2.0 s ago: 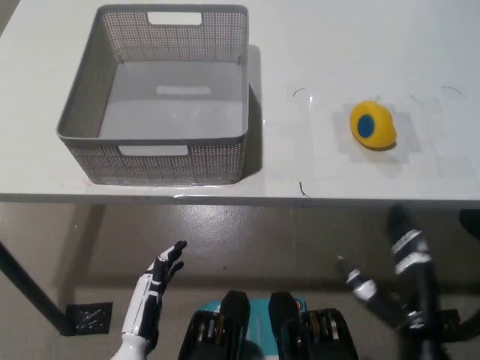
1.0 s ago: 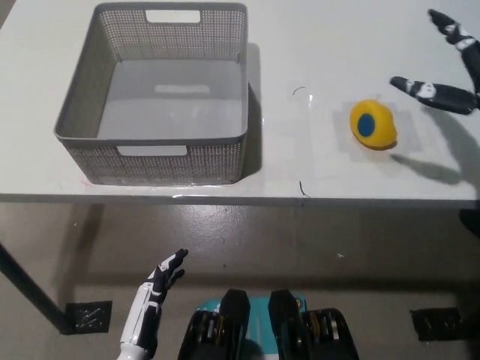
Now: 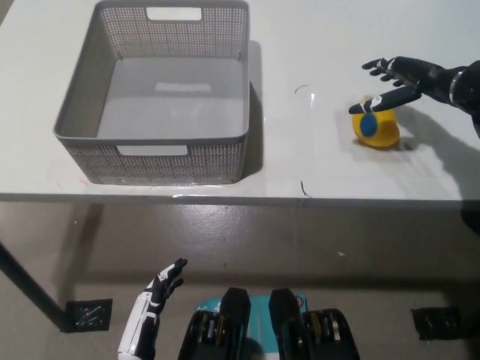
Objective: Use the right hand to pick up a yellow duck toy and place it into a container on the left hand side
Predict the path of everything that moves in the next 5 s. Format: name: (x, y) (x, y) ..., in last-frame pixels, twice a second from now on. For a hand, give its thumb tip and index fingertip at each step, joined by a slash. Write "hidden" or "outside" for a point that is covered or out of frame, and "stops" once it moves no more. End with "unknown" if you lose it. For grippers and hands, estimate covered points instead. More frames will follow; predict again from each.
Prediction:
left robot hand: (181, 269)/(186, 260) (181, 269)/(186, 259) (180, 268)/(185, 259) (180, 268)/(185, 259) (179, 268)/(184, 259) (179, 266)/(184, 257) (175, 266)/(180, 257) (170, 265)/(175, 256) (167, 262)/(173, 253) (168, 256)/(173, 248) (170, 255)/(176, 247)
right robot hand: (349, 111)/(361, 67) (347, 119)/(358, 76) (347, 121)/(357, 79) (352, 115)/(363, 75) (343, 133)/(352, 92) (341, 139)/(347, 94) (354, 137)/(359, 91) (379, 131)/(387, 84) (381, 130)/(390, 83) (371, 122)/(381, 79) (362, 130)/(372, 84)

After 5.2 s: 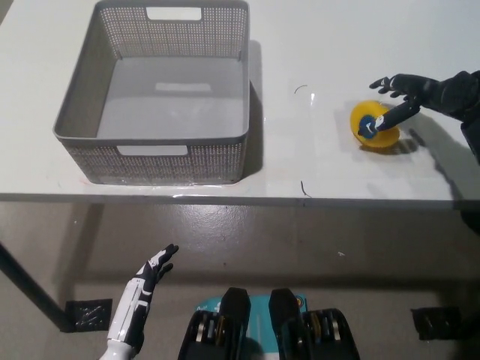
yellow duck toy: (374, 124) (373, 125) (373, 125) (377, 121) (391, 103) (387, 61) (311, 0) (191, 7) (165, 54) (172, 126) (181, 140)
left robot hand: (171, 254)/(178, 246) (170, 250)/(178, 241) (172, 248)/(180, 239) (172, 251)/(182, 239) (171, 266)/(184, 240) (171, 263)/(183, 240) (172, 254)/(182, 245) (178, 269)/(190, 257) (192, 293)/(212, 269) (194, 291)/(213, 266) (196, 288)/(215, 263)
right robot hand: (358, 133)/(369, 86) (364, 153)/(378, 105) (364, 150)/(378, 106) (370, 144)/(384, 102) (383, 127)/(398, 82) (375, 83)/(397, 44) (295, 10)/(316, 0) (180, 25)/(194, 1) (162, 74)/(169, 6) (169, 75)/(185, 6) (198, 68)/(215, 0)

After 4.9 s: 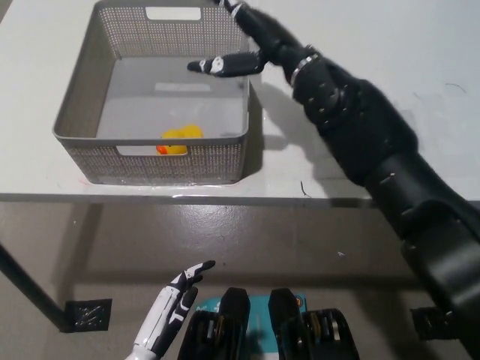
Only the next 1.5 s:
left robot hand: (196, 288)/(215, 263) (196, 289)/(215, 264) (193, 288)/(212, 264) (175, 263)/(187, 252)
right robot hand: (187, 67)/(201, 0) (242, 75)/(270, 0) (309, 182)/(344, 100) (326, 285)/(359, 221)

